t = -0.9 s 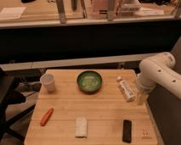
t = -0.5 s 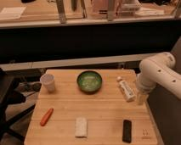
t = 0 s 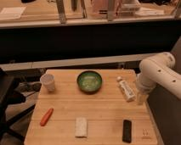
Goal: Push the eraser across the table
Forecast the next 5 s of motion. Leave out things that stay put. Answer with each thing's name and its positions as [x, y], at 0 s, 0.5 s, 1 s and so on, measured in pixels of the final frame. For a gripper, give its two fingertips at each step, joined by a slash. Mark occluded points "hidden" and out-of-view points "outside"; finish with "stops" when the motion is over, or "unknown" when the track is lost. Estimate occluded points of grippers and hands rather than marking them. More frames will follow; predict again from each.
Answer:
robot's right gripper: [140, 105]/[135, 84] [140, 105]/[135, 84] [140, 105]/[135, 84] [141, 111]/[135, 90] [141, 117]/[135, 95] [141, 121]/[135, 98] [141, 123]/[135, 100] [141, 124]/[135, 101] [141, 126]/[135, 103] [141, 127]/[135, 105] [139, 123]/[136, 111]

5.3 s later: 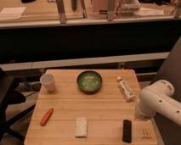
black eraser: [127, 131] [127, 131] [127, 131] [127, 131] [126, 131] [126, 131] [125, 131] [124, 131] [123, 131] [122, 131] [120, 130]
robot's right gripper: [138, 120]/[137, 116] [136, 124]/[136, 122] [134, 126]/[134, 124] [133, 127]/[132, 126] [131, 128]/[130, 126] [129, 128]/[129, 126] [128, 128]/[128, 126] [128, 128]/[127, 126] [126, 127]/[126, 125] [124, 126]/[124, 125] [123, 126]/[123, 124]

